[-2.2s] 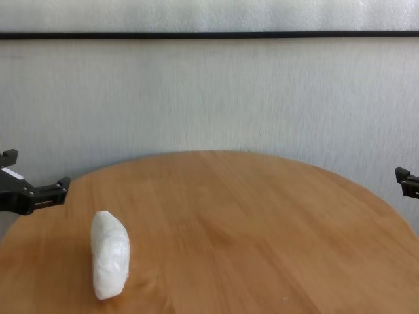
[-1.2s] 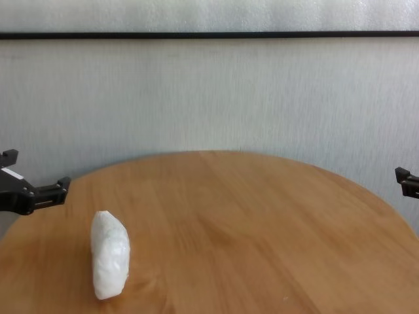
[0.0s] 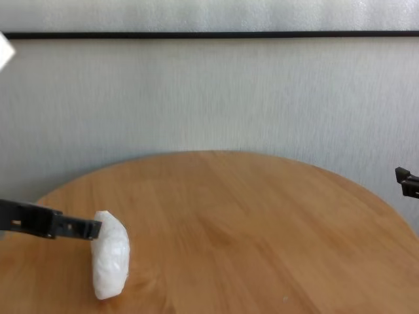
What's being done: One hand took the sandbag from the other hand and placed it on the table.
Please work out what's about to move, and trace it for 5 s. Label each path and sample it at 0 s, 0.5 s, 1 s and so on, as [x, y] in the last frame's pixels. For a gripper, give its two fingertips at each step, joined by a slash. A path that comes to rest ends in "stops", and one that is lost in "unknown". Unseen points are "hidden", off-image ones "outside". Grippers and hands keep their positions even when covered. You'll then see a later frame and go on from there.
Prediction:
robot's left gripper: [45, 197]/[95, 210] [74, 212]/[127, 226] [88, 213]/[142, 226] [84, 225]/[137, 238] [83, 237]/[135, 250] [85, 235]/[136, 249] [87, 231]/[138, 246] [93, 230]/[143, 246] [95, 230]/[142, 246] [99, 232]/[136, 245] [102, 234]/[133, 243]

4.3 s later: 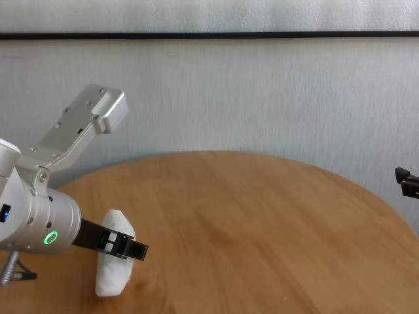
white plastic-wrapped sandbag: [115, 253] [115, 252] [115, 251] [114, 251] [114, 251] [124, 234] [181, 169] [235, 127] [245, 122] stops
robot's left gripper: [98, 232]/[138, 245] [102, 233]/[133, 244] [104, 234]/[132, 243] [105, 235]/[130, 243] [106, 235]/[130, 242] [118, 216]/[141, 224] [174, 151]/[197, 159] [230, 106]/[253, 115] [236, 104]/[259, 112] stops
robot's right gripper: [394, 173]/outside [394, 173]/outside [394, 173]/outside [394, 173]/outside [394, 173]/outside [394, 173]/outside [394, 173]/outside [394, 173]/outside [394, 173]/outside [384, 159]/outside [361, 113]/[406, 111]

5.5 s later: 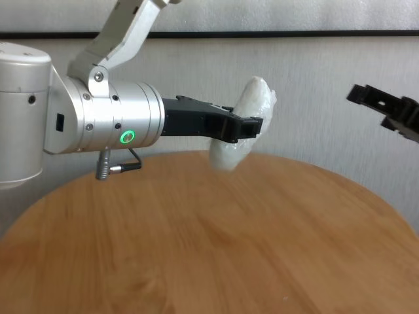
robot's right gripper: [341, 89]/[372, 113] [308, 83]/[330, 115] [287, 84]/[305, 120] [269, 83]/[286, 121] [257, 81]/[273, 118] [249, 81]/[265, 118] [244, 81]/[261, 117] [242, 84]/[258, 120] [242, 85]/[257, 117] [244, 89]/[255, 112] [246, 89]/[256, 111]

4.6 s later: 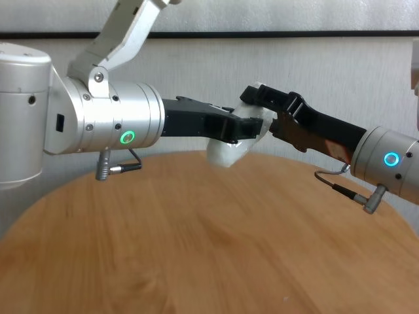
white plastic-wrapped sandbag: [241, 125] [242, 125] [241, 125] [240, 128] [242, 133] [274, 135] [308, 161] [329, 196] [333, 207] [327, 213] [298, 228]
robot's left gripper: [234, 107]/[257, 115] [234, 107]/[257, 115] [234, 107]/[257, 115] [232, 106]/[260, 116] [226, 104]/[266, 118] [215, 103]/[262, 119] [177, 101]/[225, 114] [157, 102]/[206, 112] stops
robot's right gripper: [244, 89]/[255, 112] [246, 88]/[256, 110] [247, 87]/[257, 109] [245, 89]/[255, 111] [247, 93]/[258, 114] [270, 96]/[284, 113] [295, 116]/[311, 127] [309, 159]/[327, 163] [311, 175]/[330, 175] [301, 179]/[323, 177] [297, 176]/[327, 174]

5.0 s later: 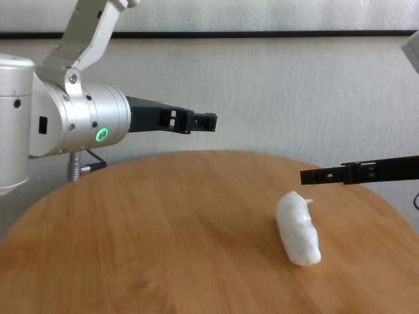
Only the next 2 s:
white plastic-wrapped sandbag: [298, 228] [302, 229] [306, 231] stops
robot's right gripper: [297, 176]/[327, 174] [283, 147]/[315, 143] [256, 99]/[289, 93] [234, 89]/[267, 82] [230, 91]/[264, 84]

